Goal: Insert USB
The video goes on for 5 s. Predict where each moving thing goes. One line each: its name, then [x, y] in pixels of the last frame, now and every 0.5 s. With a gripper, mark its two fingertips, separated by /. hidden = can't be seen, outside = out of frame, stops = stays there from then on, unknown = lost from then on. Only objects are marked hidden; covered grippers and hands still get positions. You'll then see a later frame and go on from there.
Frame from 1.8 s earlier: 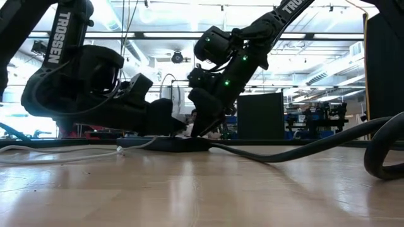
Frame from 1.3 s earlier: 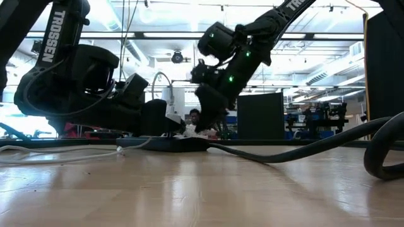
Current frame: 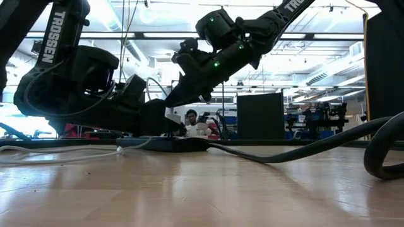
white USB charger: [172, 123] [171, 127] [170, 127] [171, 127] [171, 127] [172, 127] [172, 127] [170, 127] [168, 127] [166, 127] [164, 127]
robot's left gripper: [168, 141]/[174, 142] [168, 141]/[174, 142] [168, 141]/[176, 142] [168, 142]/[175, 143] [168, 143]/[176, 144] [169, 143]/[177, 144] [169, 143]/[176, 144] [169, 140]/[176, 140] [163, 133]/[170, 132] [157, 134]/[164, 131] [142, 125]/[149, 118]
robot's right gripper: [165, 105]/[167, 106] [168, 110]/[168, 110] [175, 124]/[175, 124] [174, 120]/[174, 120] [168, 110]/[170, 110] [167, 107]/[170, 108] [165, 117]/[168, 117] [166, 132]/[166, 132] [160, 133]/[161, 133] stops

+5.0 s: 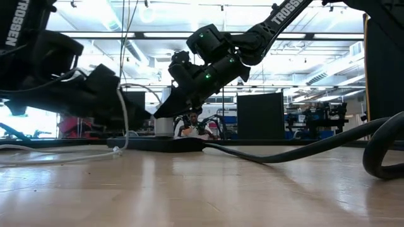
white USB charger: [164, 127] [164, 127] [164, 127] [164, 127] [164, 127] [177, 127] [179, 127] [188, 127] stops
white USB cable: [116, 150] [110, 150] [105, 150] [100, 149] [109, 149] [108, 148] [110, 148] [115, 147] stops
black power strip: [156, 144] [156, 144] [155, 144] [155, 144] [153, 144] [158, 144] [160, 144] [167, 144] stops
robot's left gripper: [142, 125]/[149, 118] [136, 132]/[135, 123] [126, 151]/[125, 150] [122, 144]/[122, 147] [125, 113]/[123, 123] [108, 101]/[106, 114] [106, 77]/[111, 91] [111, 61]/[118, 73] [136, 22]/[137, 21] [101, 20]/[96, 14] outside
robot's right gripper: [158, 132]/[159, 132] [158, 132]/[158, 132] [158, 132]/[158, 132] [158, 131]/[158, 132] [158, 132]/[158, 132] [173, 131]/[174, 131] [176, 113]/[177, 117] [187, 108]/[188, 114] [203, 56]/[205, 60] [255, 44]/[256, 46] [292, 5]/[289, 13]

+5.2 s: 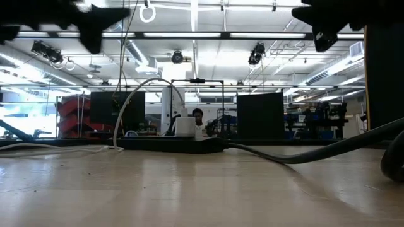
robot's left gripper: [130, 11]/outside [181, 27]/[178, 19] [157, 58]/[155, 52] [154, 105]/[152, 104] [177, 123]/[171, 121] [183, 125]/[175, 125] [200, 130]/[193, 131] [200, 130]/[195, 131] [201, 130]/[197, 130] [202, 128]/[199, 129] [203, 120]/[200, 119]
robot's right gripper: outside/[296, 8] [266, 46]/[262, 52] [217, 90]/[216, 94] [212, 102]/[212, 106] [217, 113]/[217, 117] [216, 112]/[216, 116] [218, 116]/[219, 119] [210, 120]/[212, 123] [199, 134]/[203, 135] [204, 143]/[207, 143] [205, 144]/[209, 145]

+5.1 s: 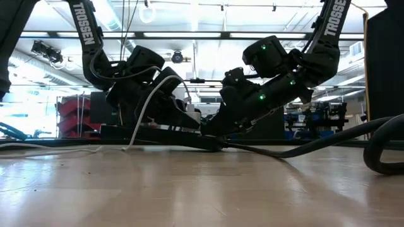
white USB charger: [191, 122] [201, 86] [199, 90] [196, 99] [193, 109] [193, 110] [194, 107] [195, 106] [195, 107] [195, 108] [192, 113]
white USB cable: [122, 149] [124, 140] [128, 149] stops
robot's left gripper: [203, 119]/[200, 119] [212, 95]/[210, 94] [210, 95]/[208, 94] [205, 109]/[203, 108] [204, 112]/[202, 111] [205, 112]/[202, 111] [206, 110]/[203, 108] [208, 108]/[205, 107] [208, 107]/[206, 106] [207, 111]/[204, 110] [203, 119]/[200, 118]
robot's right gripper: [205, 144]/[209, 145] [205, 146]/[209, 146] [204, 134]/[207, 135] [201, 106]/[205, 107] [197, 101]/[201, 103] [188, 92]/[192, 95] [188, 91]/[192, 94] [183, 90]/[187, 93] [185, 92]/[185, 92] [183, 89]/[183, 89] [178, 76]/[178, 76]

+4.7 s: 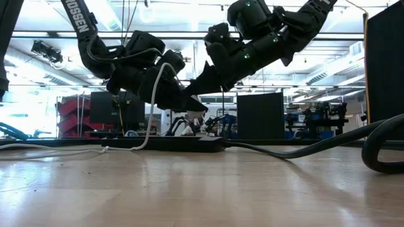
white USB charger: [194, 108] [190, 116] [191, 111] [193, 103] [186, 78] [178, 52] [182, 57] [185, 60] [187, 64] [190, 67] [191, 72]
white USB cable: [126, 149] [124, 149] [125, 149] [127, 149] [129, 140] [124, 134] [124, 136] [121, 137] [118, 137] [112, 137] [110, 137]
robot's left gripper: [206, 111]/[204, 110] [202, 122]/[200, 122] [203, 119]/[201, 119] [207, 110]/[204, 108] [200, 80]/[193, 78] [192, 47]/[185, 49] [197, 55]/[190, 57] [197, 53]/[190, 56] [199, 57]/[191, 58] [193, 56]/[185, 56] [190, 60]/[185, 60]
robot's right gripper: [182, 87]/[182, 87] [177, 72]/[177, 72] [181, 83]/[181, 84] [184, 89]/[186, 91] [197, 61]/[196, 67] [213, 54]/[208, 64] [188, 37]/[175, 58] [182, 45]/[175, 56] [188, 51]/[182, 60] [193, 59]/[187, 68] [193, 62]/[187, 72]

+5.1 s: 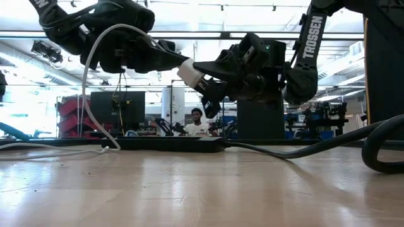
white USB charger: [191, 73] [191, 73] [190, 74] [190, 73] [189, 73] [190, 81] [191, 89] [197, 109] [213, 133] [224, 144] [225, 145]
white USB cable: [110, 137] [110, 137] [111, 138] [114, 138] [116, 139] [115, 139] [113, 139] [104, 143] [99, 146] [103, 146] [118, 147]
robot's left gripper: [189, 62]/[184, 62] [184, 64]/[180, 64] [181, 63]/[181, 63] [182, 61]/[182, 61] [182, 60]/[181, 60] [180, 67]/[180, 67] [172, 63]/[172, 63] [157, 91]/[157, 91] [159, 93]/[159, 93] [162, 97]/[162, 97] [176, 75]/[176, 75]
robot's right gripper: [193, 63]/[187, 73] [192, 65]/[186, 74] [191, 65]/[185, 75] [192, 53]/[181, 70] [181, 59]/[175, 69] [180, 68]/[175, 77] [181, 78]/[176, 87] [188, 97]/[183, 106] [210, 152]/[207, 152] [205, 130]/[203, 130] [179, 81]/[181, 83]

